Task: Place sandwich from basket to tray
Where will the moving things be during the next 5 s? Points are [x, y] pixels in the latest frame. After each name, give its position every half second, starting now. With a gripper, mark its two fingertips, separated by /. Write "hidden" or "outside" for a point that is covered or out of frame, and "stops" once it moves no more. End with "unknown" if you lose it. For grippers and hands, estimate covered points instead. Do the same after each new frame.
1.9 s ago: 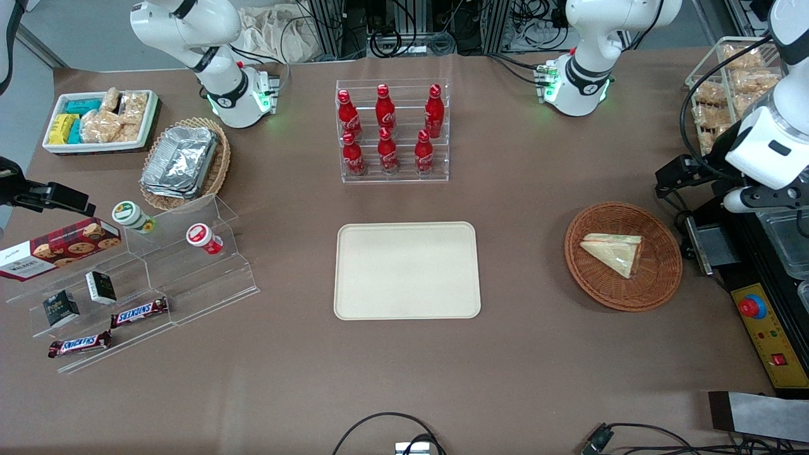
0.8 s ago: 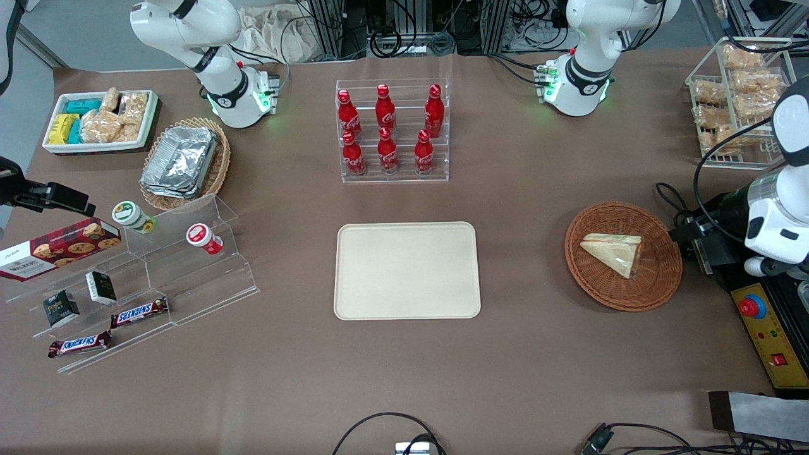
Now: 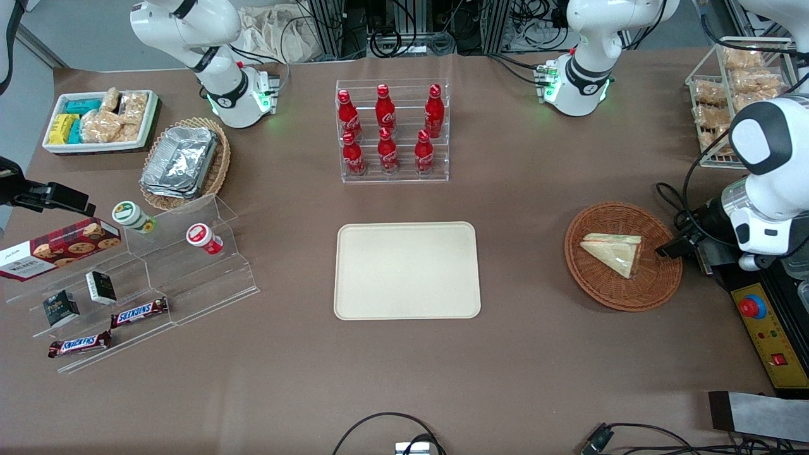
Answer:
triangular sandwich: [614, 252] [614, 252] [614, 252] [614, 252] [614, 252] [613, 252] [610, 252] [611, 252] [625, 246] [627, 240] [612, 234]
gripper: [660, 252]/[682, 229] [649, 250]/[667, 227] [641, 252]/[659, 229] [635, 256]/[652, 232] [630, 260]/[646, 236] [621, 263]/[636, 240] [614, 261]/[627, 241] [613, 257]/[619, 249] [624, 250]/[631, 244] [636, 237]/[647, 233] [616, 227]/[629, 227]

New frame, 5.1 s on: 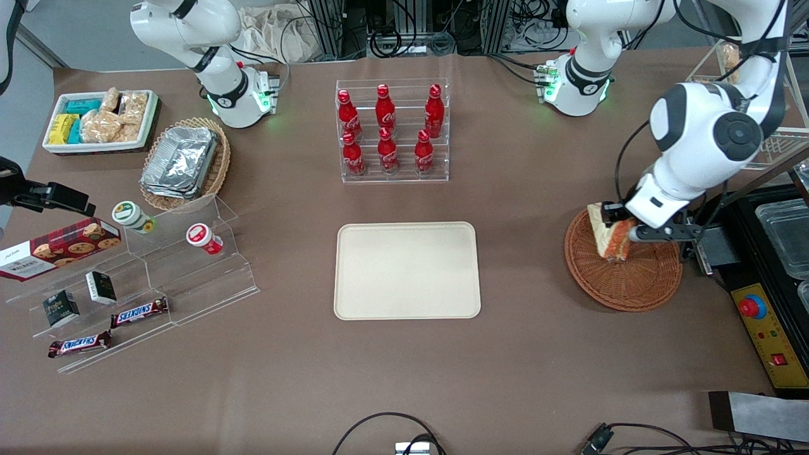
triangular sandwich: [609, 233] [565, 228] [518, 226] [496, 235] [477, 245] [463, 253] [456, 257] [451, 257] stops
gripper: [608, 225]/[622, 224] [564, 213]/[578, 215] [514, 210]/[528, 212] [485, 216]/[498, 217] [466, 227]/[479, 229] [456, 237]/[468, 238] [451, 247]/[463, 247] [446, 248]/[458, 248] [443, 248]/[456, 249] [433, 248]/[465, 248] [439, 259]/[474, 258]

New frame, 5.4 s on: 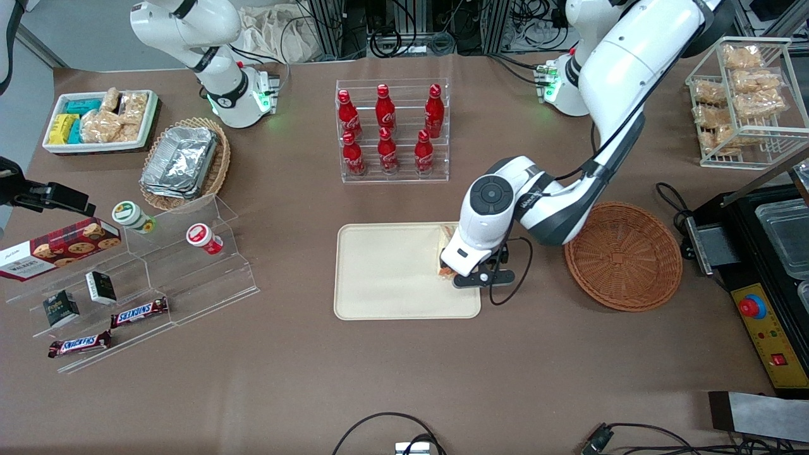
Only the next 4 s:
gripper: [453, 269]/[489, 266] [491, 288]/[530, 278] [530, 297]/[571, 280] [559, 294]/[601, 278] [617, 283]/[663, 271] [673, 245]/[725, 239] [697, 217]/[750, 212] [707, 198]/[762, 192] [703, 194]/[757, 189]

